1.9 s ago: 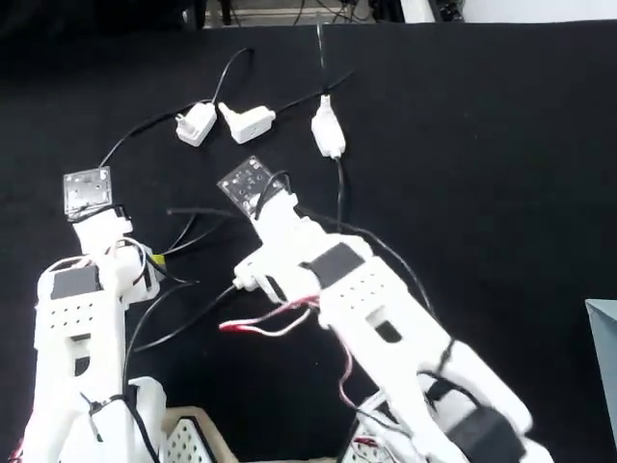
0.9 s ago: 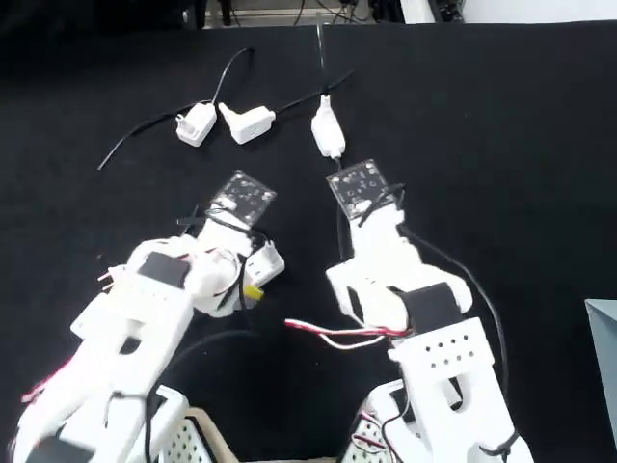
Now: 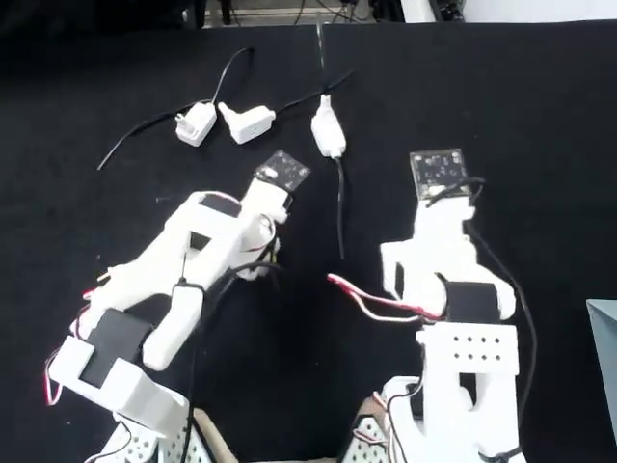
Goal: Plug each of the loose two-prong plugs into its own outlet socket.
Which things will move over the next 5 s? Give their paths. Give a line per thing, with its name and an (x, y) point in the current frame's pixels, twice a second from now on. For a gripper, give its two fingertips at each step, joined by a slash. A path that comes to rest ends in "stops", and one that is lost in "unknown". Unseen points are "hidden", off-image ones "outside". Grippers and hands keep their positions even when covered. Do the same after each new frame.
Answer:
white outlet socket with black cord: (257, 263) (270, 188) (283, 145) (291, 136) stops
white two-prong plug with black cord: (121, 276) (121, 276) (121, 276) (121, 276) (121, 276) (121, 276) (121, 276) (123, 280) (125, 285) hidden (233, 297)
left gripper: (271, 268)/(246, 253) (286, 187)/(260, 175) (296, 132)/(268, 128) (290, 121)/(262, 120) (259, 144)/(231, 139) (216, 177)/(188, 167) (190, 224)/(163, 208) (194, 255)/(174, 240) (202, 250)/(190, 240) (234, 238)/(224, 232) (279, 240)/(264, 234)

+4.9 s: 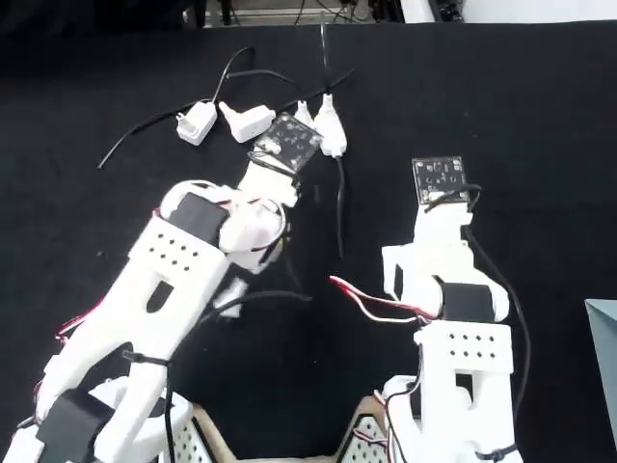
white two-prong plug with black cord: (231, 297) (239, 297) (239, 297) (239, 297) (239, 297) (236, 301) (233, 300) (229, 302) (248, 318) hidden hidden
left gripper: (285, 244)/(276, 239) (255, 222)/(219, 215) (165, 240)/(131, 248) (120, 251)/(89, 268) (112, 253)/(83, 272) stops
right gripper: (411, 253)/(429, 252) (405, 254)/(423, 252) (309, 272)/(331, 265) (244, 280)/(267, 272) (223, 289)/(248, 283) (220, 296)/(244, 292) (225, 298)/(243, 294) (225, 298)/(241, 294) (231, 302)/(246, 297) (261, 295)/(275, 287) (305, 281)/(318, 267)

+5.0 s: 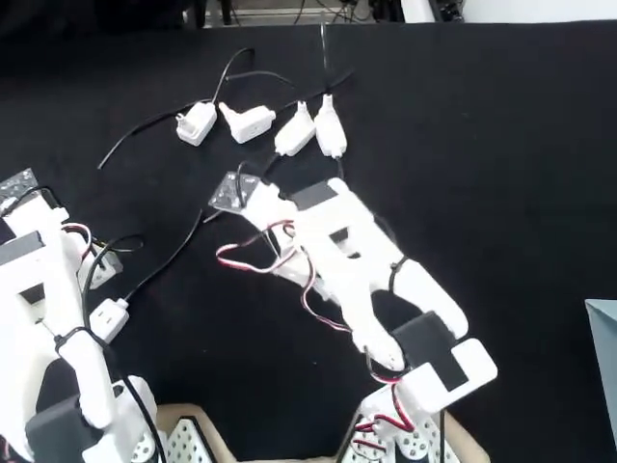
white two-prong plug with black cord: hidden (321, 291) (325, 293) hidden hidden hidden hidden (260, 257) (237, 270) (226, 274) hidden
left gripper: (113, 254)/(83, 273) (113, 254)/(83, 273) (114, 256)/(84, 275) (111, 258)/(81, 277) (111, 258)/(81, 277) (111, 258)/(81, 277) (150, 236)/(117, 247) (190, 223)/(154, 226) (222, 247)/(187, 239) (226, 277)/(191, 252) (229, 279)/(194, 255)
right gripper: (305, 281)/(318, 267) (299, 271)/(316, 258) (308, 288)/(328, 273) (314, 296)/(331, 282) (317, 292)/(328, 281) (308, 282)/(320, 271) (282, 270)/(294, 259) (256, 265)/(268, 253) (234, 279)/(247, 266) (225, 284)/(237, 270) (230, 287)/(241, 274)

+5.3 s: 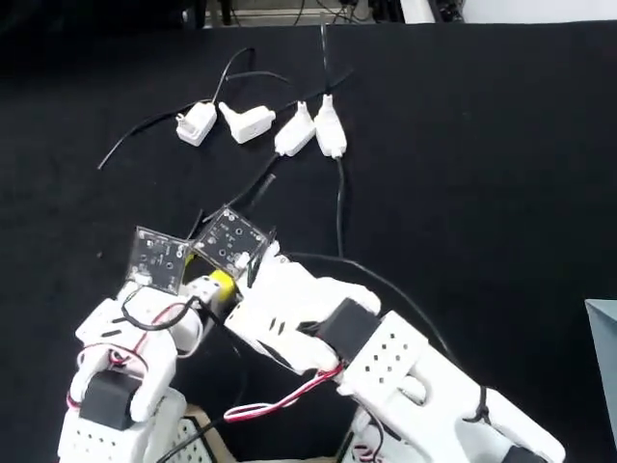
white outlet socket with black cord: (101, 322) hidden hidden hidden (120, 324) (159, 300) (198, 275) (199, 264) (192, 257) stops
left gripper: (228, 279)/(193, 255) (166, 254)/(121, 260) (152, 284)/(116, 279) (139, 314)/(110, 298) (125, 344)/(104, 316) (171, 313)/(145, 291) (216, 281)/(186, 266) (211, 276)/(180, 260) (192, 277)/(163, 259) (163, 269)/(128, 260) (120, 282)/(82, 284)
right gripper: (230, 287)/(242, 274) (262, 268)/(275, 256) (263, 269)/(275, 257) (263, 270)/(275, 258) (263, 271)/(276, 258) (263, 271)/(276, 258) (263, 271)/(276, 258) (263, 271)/(276, 258) (263, 271)/(276, 258) (259, 264)/(272, 251) (211, 253)/(223, 240)

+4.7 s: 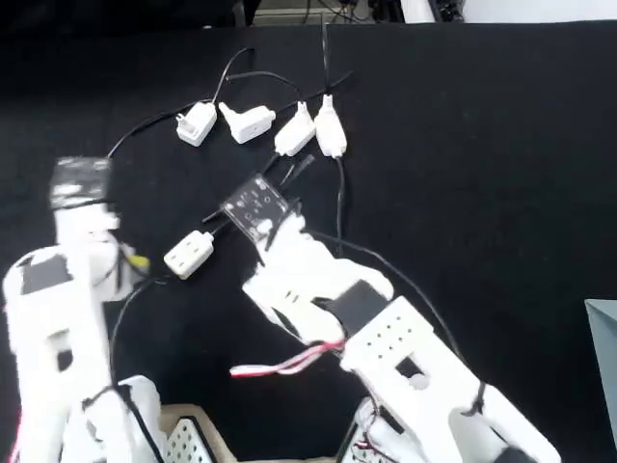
left gripper: (148, 263)/(109, 260) (101, 294)/(65, 299) (97, 289)/(61, 299) stops
right gripper: (256, 258)/(269, 246) (181, 249)/(193, 236) (178, 251)/(189, 238) (174, 253)/(186, 240) (175, 253)/(187, 241) (179, 257)/(190, 244) (181, 263)/(192, 250) (182, 267)/(194, 255) (182, 267)/(194, 255) (181, 268)/(195, 254) (178, 271)/(198, 250)

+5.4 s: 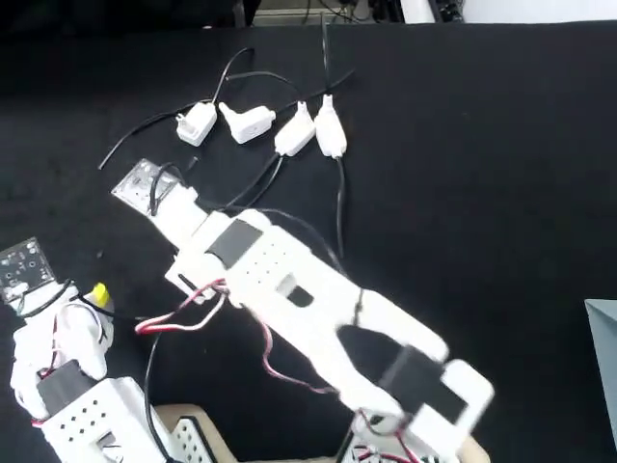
white two-prong plug with black cord: hidden (183, 265) (183, 265) hidden hidden hidden hidden hidden hidden (171, 178) (171, 178)
white outlet socket with black cord: hidden (195, 259) (195, 259) (190, 237) (182, 200) (177, 160) (191, 176) stops
left gripper: (102, 285)/(66, 296) (175, 292)/(133, 287) (208, 293)/(165, 280) (203, 264)/(166, 251) (192, 222)/(165, 211) (189, 182)/(162, 173) (210, 184)/(172, 178) (204, 211)/(169, 206) (191, 245)/(163, 240) (178, 267)/(159, 263) (167, 272)/(155, 271)
right gripper: (182, 271)/(203, 248) (306, 240)/(333, 227) (381, 227)/(411, 222) (382, 228)/(413, 223) (382, 229)/(413, 225) (382, 230)/(413, 225) (382, 230)/(413, 225) (379, 240)/(406, 236) (375, 252)/(397, 249) (370, 269)/(388, 267) (364, 294)/(378, 290)

